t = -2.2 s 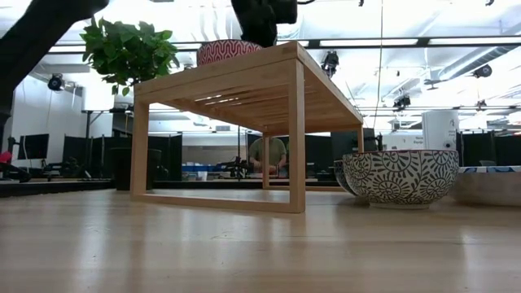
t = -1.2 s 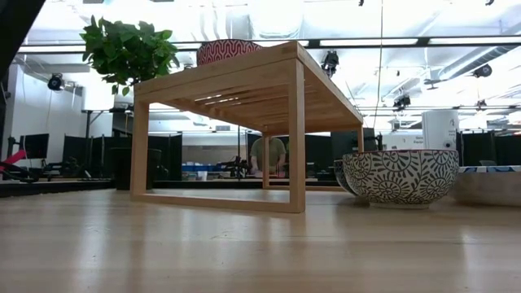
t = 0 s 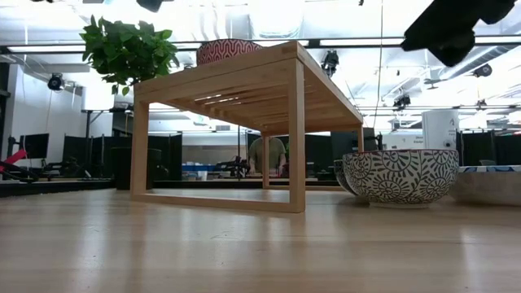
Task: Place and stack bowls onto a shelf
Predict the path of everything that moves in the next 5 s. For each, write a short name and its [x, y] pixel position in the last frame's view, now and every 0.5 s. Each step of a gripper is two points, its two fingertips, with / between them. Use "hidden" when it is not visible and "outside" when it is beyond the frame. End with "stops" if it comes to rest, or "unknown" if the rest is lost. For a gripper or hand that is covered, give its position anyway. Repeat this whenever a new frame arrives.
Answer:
black and white patterned bowl: [401, 178] [401, 178] [401, 178] [400, 176] [393, 127] [369, 41] [328, 14] [284, 21] [239, 28] [234, 41] [235, 38]
robot's left gripper: outside [181, 10]/[181, 10] [180, 22]/[180, 22] stops
robot's right gripper: [403, 31]/[400, 40] [390, 32]/[386, 52] [419, 110]/[411, 120] [405, 159]/[401, 159] [380, 98]/[379, 99] outside outside [270, 21]/[270, 21] [252, 26]/[252, 26] [250, 36]/[249, 36] [255, 24]/[253, 25]

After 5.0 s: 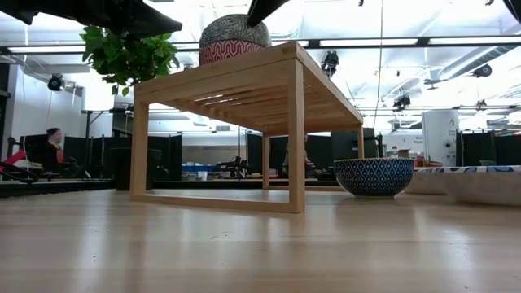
robot's right gripper: [255, 24]/[253, 25] [254, 28]/[253, 29] [258, 27]/[257, 29] outside/[247, 4] [213, 21]/[214, 21] [203, 1]/[203, 1] [202, 11]/[202, 11] outside outside [387, 51]/[387, 52] [476, 120]/[476, 120]

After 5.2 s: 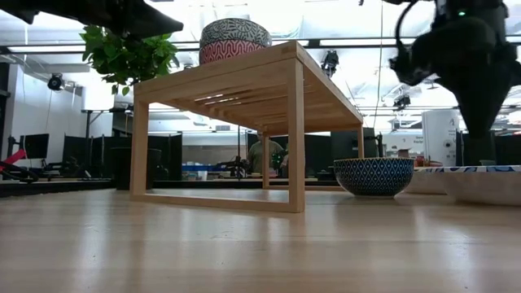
white paper bowl: [501, 185] [501, 185] [503, 185] [496, 158] [452, 96] [374, 42] [305, 48] hidden hidden hidden hidden
robot's right gripper: [479, 129]/[479, 129] [472, 148]/[480, 146] [486, 169]/[490, 165] [498, 143]/[498, 143] [459, 21]/[459, 22] outside [317, 37]/[317, 36] [303, 61]/[303, 61] [301, 61]/[300, 60] [301, 48]/[301, 50] [314, 26]/[315, 31]

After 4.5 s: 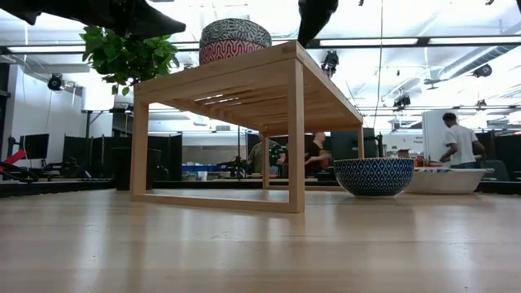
blue patterned bowl: [374, 177] [374, 177] [374, 177] [374, 177] [374, 177] [375, 177] [380, 172] [377, 127] [390, 67] [360, 23] [317, 2]
robot's left gripper: [184, 27]/[184, 26] [184, 29]/[184, 29] [184, 26]/[184, 26] [184, 26]/[184, 26] [184, 26]/[184, 26] [184, 26]/[184, 26] [184, 26]/[184, 26] [184, 26]/[184, 26] [184, 26]/[184, 26] [184, 26]/[184, 26] [182, 12]/[182, 12]
robot's right gripper: [301, 48]/[301, 50] [314, 26]/[315, 31] [345, 79]/[349, 84] [376, 133]/[377, 132] [378, 166]/[379, 160] [376, 167]/[377, 163] [376, 165]/[376, 165] [366, 116]/[366, 116] [379, 44]/[379, 44] outside outside

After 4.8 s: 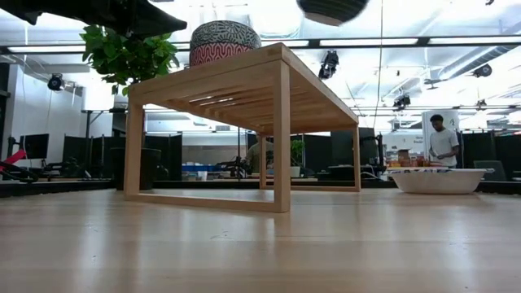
blue patterned bowl: [334, 0] [291, 4] [248, 9] [224, 14] [228, 19] [227, 22] [225, 28] [225, 31] [222, 32] stops
robot's left gripper: [185, 25]/[185, 25] [171, 3]/[171, 3] outside [149, 1]/[149, 1] outside [149, 0]/[149, 0] [149, 1]/[149, 1] [150, 3]/[150, 3] [147, 5]/[147, 5] stops
robot's right gripper: outside outside outside outside [225, 2]/[225, 2] [225, 2]/[225, 2] outside/[227, 5] outside [184, 27]/[184, 27] [204, 27]/[204, 27] outside

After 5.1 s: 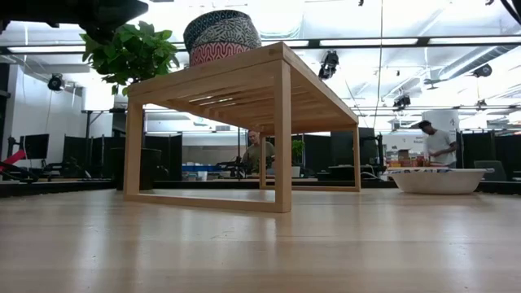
blue patterned bowl: [219, 33] [219, 33] [220, 35] [220, 36] [222, 36] [224, 31] [229, 25] stops
robot's left gripper: [148, 8]/[148, 8] [154, 10]/[154, 10] [156, 10]/[156, 10] [168, 38]/[168, 38] [189, 48]/[189, 48] [194, 49]/[194, 49] [197, 47]/[197, 47] [180, 48]/[180, 48] [173, 13]/[173, 13] [177, 16]/[177, 16] [177, 16]/[177, 16]
robot's right gripper: outside [236, 7]/[236, 7] [245, 15]/[245, 15] [277, 14]/[277, 14] [263, 14]/[263, 14] [256, 17]/[256, 17] [253, 19]/[253, 19] [253, 23]/[253, 23] [297, 18]/[297, 18] [412, 96]/[412, 96] [418, 137]/[419, 137]

